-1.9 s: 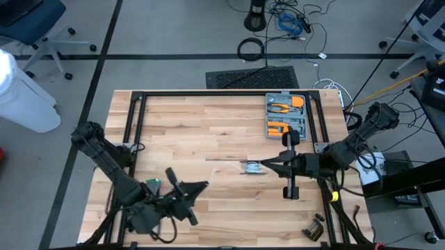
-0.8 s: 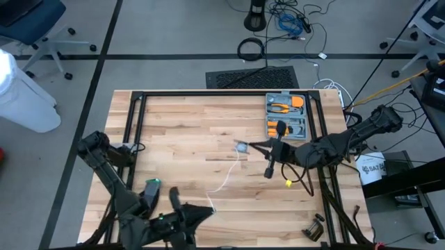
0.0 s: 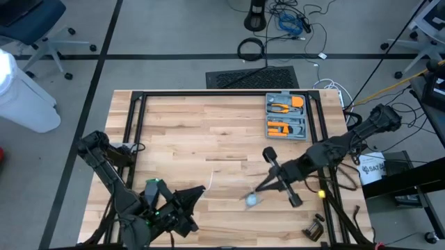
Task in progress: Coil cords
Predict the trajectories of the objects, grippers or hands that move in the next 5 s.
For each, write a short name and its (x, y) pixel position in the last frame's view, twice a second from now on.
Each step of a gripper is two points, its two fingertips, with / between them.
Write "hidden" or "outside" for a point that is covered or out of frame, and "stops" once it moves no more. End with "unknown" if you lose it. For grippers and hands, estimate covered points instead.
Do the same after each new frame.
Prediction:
spool of white cord: (252, 200) (259, 193) (245, 157) (240, 147) (248, 165) (258, 202) (264, 212) (254, 180) (243, 128) (241, 97) (241, 111)
white cord: (216, 190) (234, 190) (243, 190) (243, 196) (216, 199) (217, 201) (221, 202) (228, 195) (237, 176) (240, 174) (223, 184)
robot's left gripper: (205, 187)/(205, 187) (224, 200)/(224, 200) (232, 221)/(232, 221) (221, 241)/(221, 242) (198, 217)/(198, 217) (199, 202)/(199, 203) (203, 194)/(203, 194) (216, 197)/(216, 197) (221, 208)/(221, 208) (223, 240)/(223, 240) outside
robot's right gripper: (256, 191)/(256, 191) (265, 183)/(265, 183) (253, 151)/(253, 151) (248, 144)/(248, 144) (253, 161)/(253, 161) (262, 200)/(262, 200) (265, 201)/(265, 201) (264, 176)/(264, 176) (251, 123)/(251, 123) (251, 88)/(251, 88) (248, 110)/(248, 110)

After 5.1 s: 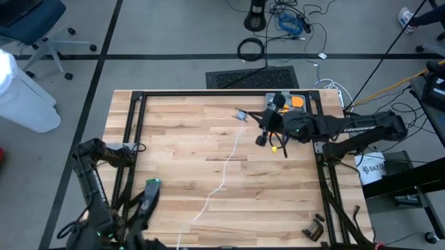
spool of white cord: (241, 115) (243, 151) (255, 187) (259, 202) (259, 187) (259, 168) (254, 170) (254, 170) (254, 170) (253, 169) (252, 166)
white cord: (219, 186) (214, 199) (204, 192) (218, 193) (222, 194) (224, 194) (228, 195) stops
robot's left gripper: outside (190, 212)/(190, 212) (191, 170)/(191, 170) (208, 174)/(208, 174) (212, 186)/(214, 196) (217, 181)/(221, 193) (250, 193)/(254, 204) (255, 187)/(261, 196) (263, 173)/(269, 182) (267, 176)/(270, 181) (268, 191)/(268, 191)
robot's right gripper: (248, 114)/(248, 114) (249, 147)/(249, 147) (261, 182)/(261, 182) (264, 193)/(264, 193) (265, 178)/(265, 178) (266, 161)/(266, 161) (261, 163)/(261, 163) (261, 163)/(261, 163) (261, 164)/(261, 164) (260, 162)/(260, 162) (258, 155)/(258, 155)

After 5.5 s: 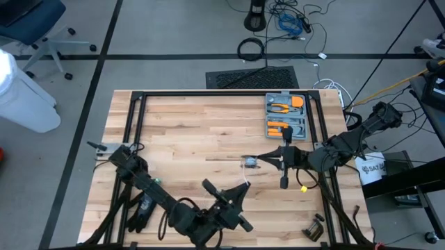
spool of white cord: (250, 162) (256, 172) (262, 182) (267, 190) (270, 191) (271, 182) (270, 165) (265, 153) (255, 151) (257, 154) (264, 162)
white cord: (229, 194) (231, 194) (232, 194) (233, 194) (234, 194) (236, 195) (238, 195) (241, 196) (242, 194) (237, 192) (233, 188)
robot's left gripper: (249, 183)/(249, 183) (245, 191)/(245, 191) (245, 192)/(245, 192) (244, 193)/(244, 193) (240, 187)/(240, 187) (251, 198)/(251, 198) (259, 208)/(259, 208) (262, 199)/(262, 199) (265, 199)/(265, 199) (243, 187)/(243, 188) (232, 172)/(232, 172)
robot's right gripper: (258, 157)/(258, 157) (265, 183)/(265, 183) (276, 192)/(276, 192) (273, 180)/(273, 180) (274, 183)/(274, 183) (289, 172)/(289, 172) (288, 142)/(288, 142) (274, 149)/(274, 149) (264, 147)/(264, 147) (263, 150)/(263, 150) (275, 160)/(275, 160)

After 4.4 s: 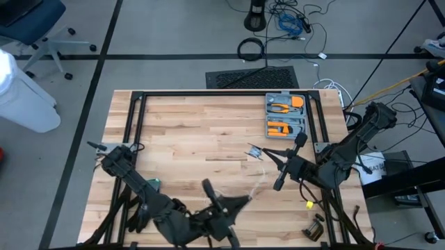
spool of white cord: (255, 151) (262, 162) (270, 158) (279, 154) (287, 150) (286, 151) (287, 151) (282, 158) (276, 158) (270, 157) (268, 159)
white cord: (238, 194) (232, 187) (240, 190) (249, 192) (257, 194) (257, 194) (257, 194) (254, 195) (253, 195) stops
robot's left gripper: (250, 196)/(250, 196) (231, 174)/(231, 174) (238, 180)/(241, 184) (258, 196)/(259, 205) (246, 170)/(247, 179) (222, 153)/(223, 161) (224, 163)/(226, 170) (226, 166)/(227, 173) (241, 167)/(241, 175) (257, 171)/(258, 179) (271, 179)/(271, 189)
robot's right gripper: (263, 149)/(263, 149) (271, 159)/(271, 159) (288, 162)/(288, 162) (295, 148)/(295, 148) (296, 145)/(296, 145) (295, 145)/(295, 145) (296, 146)/(296, 146) (289, 153)/(289, 153) (284, 152)/(284, 152) (278, 151)/(278, 151) (277, 154)/(277, 154)

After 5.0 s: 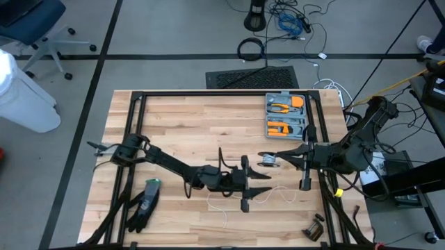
spool of white cord: (268, 159) (268, 160) (266, 159) (264, 159) (264, 159) (263, 156) (263, 160) (265, 169) (260, 166) (253, 159) (250, 162)
white cord: (250, 195) (250, 195) (249, 195) (248, 195) (248, 195) (247, 194) (243, 194) (237, 195) (235, 197) (234, 197) (231, 198)
robot's left gripper: (271, 179)/(271, 189) (271, 168)/(273, 181) (273, 168)/(275, 181) (273, 170)/(275, 176) (275, 174)/(275, 174) (273, 185)/(273, 185) (257, 175)/(257, 175) (238, 175)/(238, 175) (252, 179)/(252, 179) (252, 194)/(252, 194) (219, 177)/(219, 177)
robot's right gripper: (277, 154)/(277, 154) (276, 154)/(276, 154) (273, 153)/(273, 153) (273, 153)/(273, 153) (273, 154)/(273, 154) (270, 150)/(270, 150) (270, 152)/(270, 152) (273, 165)/(273, 165) (265, 150)/(265, 150) (257, 142)/(257, 142) (257, 157)/(257, 157)

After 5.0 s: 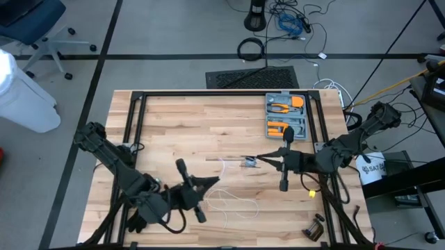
spool of white cord: (250, 162) (251, 165) (251, 164) (252, 158) (252, 158) (252, 157) (252, 156) (252, 154) (253, 151) stops
robot's left gripper: (219, 177)/(219, 177) (222, 174)/(222, 174) (228, 182)/(229, 185) (228, 175)/(229, 182) (237, 178)/(238, 185) (248, 173)/(251, 183) (251, 172)/(255, 183) (254, 173)/(258, 183) (256, 177)/(256, 178) (258, 185)/(258, 185) (233, 179)/(233, 179)
robot's right gripper: (257, 157)/(257, 157) (258, 162)/(258, 162) (259, 153)/(259, 153) (260, 153)/(260, 153) (260, 153)/(260, 153) (260, 150)/(260, 150) (260, 150)/(260, 150) (260, 150)/(260, 150) (260, 150)/(260, 150) (261, 144)/(261, 144) (261, 144)/(261, 144)

